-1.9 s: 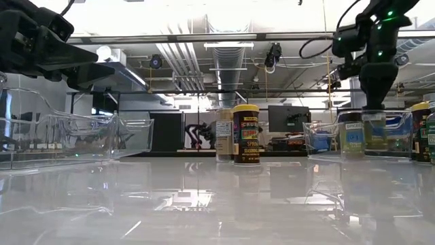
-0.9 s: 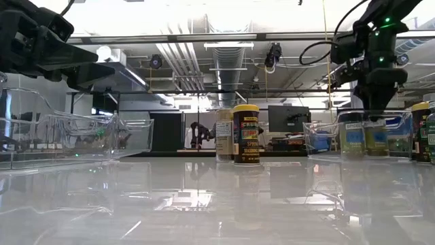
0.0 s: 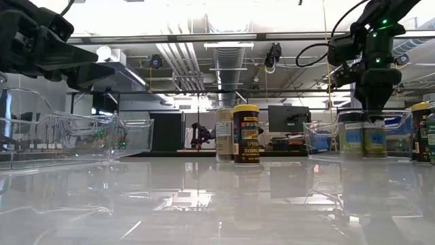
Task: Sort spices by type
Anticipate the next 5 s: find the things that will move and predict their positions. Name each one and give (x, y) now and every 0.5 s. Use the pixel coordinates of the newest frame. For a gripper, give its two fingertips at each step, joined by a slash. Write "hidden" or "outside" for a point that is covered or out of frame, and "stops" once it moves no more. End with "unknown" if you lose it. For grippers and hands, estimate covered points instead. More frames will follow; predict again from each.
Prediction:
robot's right gripper: (372, 121)/(368, 123) (372, 120)/(368, 121) (359, 104)/(357, 106) (333, 69)/(331, 80) (338, 42)/(331, 61) (371, 46)/(370, 66) (424, 56)/outside outside outside outside outside

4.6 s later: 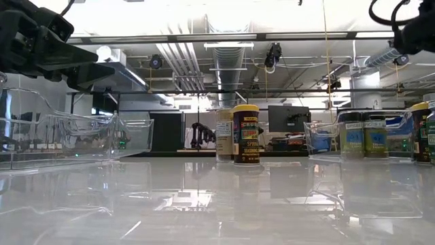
green-labeled oregano jar: hidden hidden hidden hidden (375, 110) (318, 103) (274, 110) (259, 119) (254, 129) (259, 132) (260, 133)
robot's right gripper: outside outside outside outside (393, 93)/(416, 103) (293, 65)/(309, 76) (265, 89)/(278, 94) (260, 102)/(272, 106) (249, 108)/(259, 112) (249, 113)/(260, 117) (258, 63)/(266, 68)

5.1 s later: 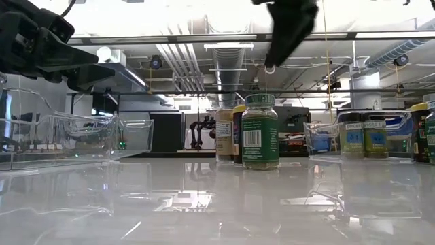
green-labeled oregano jar: (260, 133) (260, 133) (260, 133) (256, 133) (251, 132) (245, 132) (239, 132) (222, 133) (203, 134) (192, 134) (192, 134)
robot's left gripper: (113, 73)/(97, 62) (113, 73)/(97, 62) (113, 74)/(98, 64) (115, 62)/(100, 44) (120, 48)/(111, 27) (126, 36)/(116, 12) (142, 39)/(132, 15) (172, 61)/(171, 44) (175, 83)/(180, 73) (175, 87)/(184, 80) (189, 92)/(206, 83)
robot's right gripper: (273, 63)/(279, 66) (296, 105)/(301, 101) (283, 139)/(291, 130) (278, 143)/(287, 133) (273, 141)/(283, 134) (265, 139)/(273, 133) (254, 138)/(257, 134) (234, 144)/(239, 142) (192, 150)/(204, 143) (214, 145)/(222, 137) (223, 148)/(231, 141)

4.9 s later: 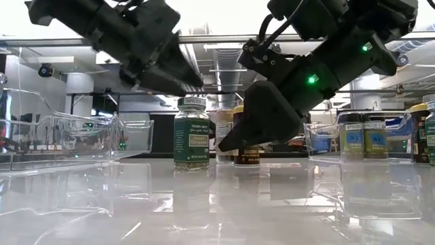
green-labeled oregano jar: (192, 134) (192, 134) (192, 134) (192, 134) (190, 132) (188, 128) (185, 124) (163, 110) (129, 89) (117, 101) (112, 116)
robot's left gripper: (188, 93)/(204, 85) (190, 111)/(210, 106) (189, 115)/(207, 110) (195, 119)/(210, 111) (187, 112)/(202, 104) (189, 118)/(200, 114) (189, 115)/(199, 112) (172, 66)/(176, 61) (131, 68)/(136, 67) (116, 92)/(124, 93) (114, 105)/(122, 106)
robot's right gripper: (222, 147)/(230, 140) (227, 152)/(235, 146) (230, 155)/(238, 149) (230, 155)/(238, 149) (230, 155)/(238, 149) (230, 155)/(238, 149) (231, 156)/(239, 149) (238, 164)/(245, 157) (232, 159)/(239, 152) (218, 136)/(225, 131) (222, 141)/(231, 137)

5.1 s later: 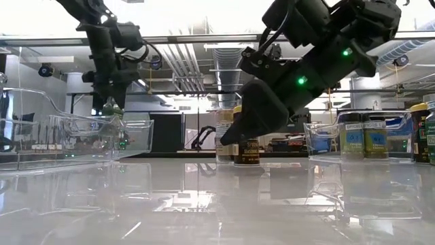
green-labeled oregano jar: (111, 119) (107, 127) (104, 131) (103, 133) stops
robot's left gripper: (113, 106)/(121, 107) (112, 110)/(115, 111) (113, 116)/(110, 117) (114, 122)/(108, 122) (116, 124)/(110, 125) (117, 122)/(111, 123) (115, 122)/(111, 122) (115, 122)/(112, 122) (115, 115)/(112, 116) (117, 103)/(118, 106) (112, 114)/(112, 114)
robot's right gripper: (223, 141)/(231, 138) (227, 146)/(235, 141) (228, 146)/(236, 143) stops

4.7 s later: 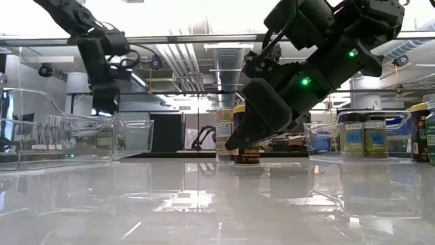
robot's left gripper: (111, 110)/(112, 113) (112, 118)/(112, 118) (114, 118)/(114, 118) (111, 121)/(111, 121) (112, 122)/(112, 122) (116, 121)/(116, 121) (124, 120)/(124, 120) (151, 57)/(151, 57) (189, 3)/(189, 3) outside (305, 31)/(305, 31)
robot's right gripper: (228, 147)/(238, 144) (228, 147)/(238, 144) (228, 147)/(238, 144) (228, 147)/(238, 144) (228, 147)/(238, 144) (228, 147)/(238, 144) (228, 147)/(238, 144) (257, 94)/(263, 94) (360, 63)/(360, 69) (426, 57)/(431, 62) outside

